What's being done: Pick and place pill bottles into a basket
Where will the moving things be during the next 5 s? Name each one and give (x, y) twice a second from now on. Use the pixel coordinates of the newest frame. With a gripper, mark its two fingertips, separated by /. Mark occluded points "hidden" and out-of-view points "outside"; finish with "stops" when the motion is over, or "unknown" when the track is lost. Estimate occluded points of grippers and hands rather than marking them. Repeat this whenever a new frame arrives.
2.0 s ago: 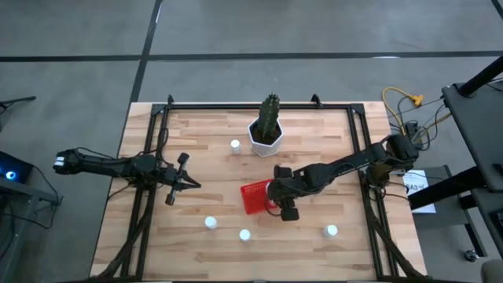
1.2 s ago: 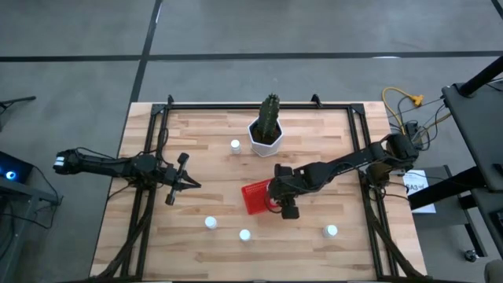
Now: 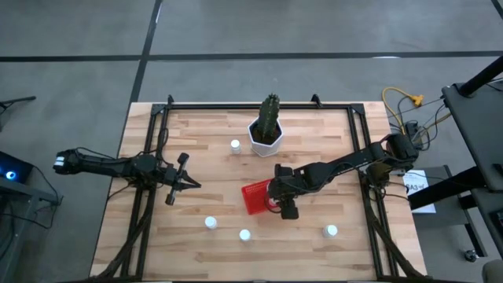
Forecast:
robot's right gripper: (277, 203)/(276, 194) (277, 203)/(276, 194) (276, 203)/(276, 194) (272, 202)/(272, 193) (270, 205)/(269, 196) (269, 221)/(267, 212) (280, 212)/(280, 206) (289, 211)/(289, 211) (302, 200)/(302, 200) (318, 174)/(318, 174) (324, 175)/(324, 175)

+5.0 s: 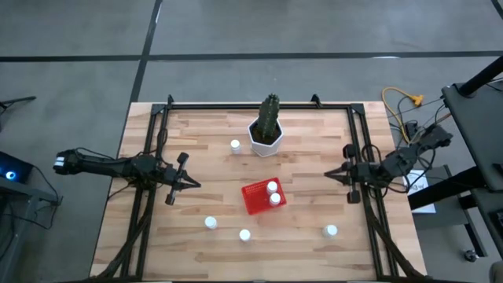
robot's left gripper: (200, 186)/(200, 186) (200, 186)/(200, 186) (200, 186)/(200, 186) (202, 178)/(202, 178) (203, 165)/(204, 177) (206, 158)/(208, 173) (210, 154)/(213, 168) (216, 143)/(220, 157) (220, 138)/(223, 151) (228, 137)/(231, 149) (231, 134)/(234, 146)
robot's right gripper: (324, 175)/(324, 175) (327, 187)/(327, 187) (323, 190)/(323, 190) (322, 188)/(322, 188) stops

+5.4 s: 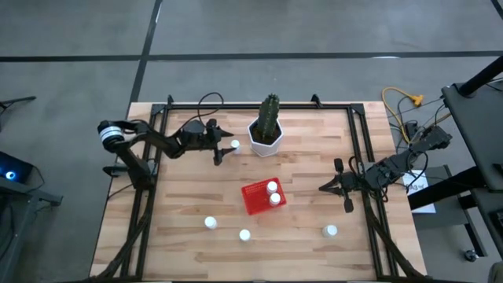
white pill bottle: (236, 147) (236, 147) (236, 149) (236, 158) (237, 167) (240, 176) (253, 184) (260, 190) stops
robot's left gripper: (235, 135)/(237, 147) (239, 136)/(241, 148) (239, 136)/(241, 146) (239, 141)/(240, 147) (239, 146)/(238, 153) (243, 170)/(240, 178) (258, 179)/(255, 186) (267, 186)/(264, 193) stops

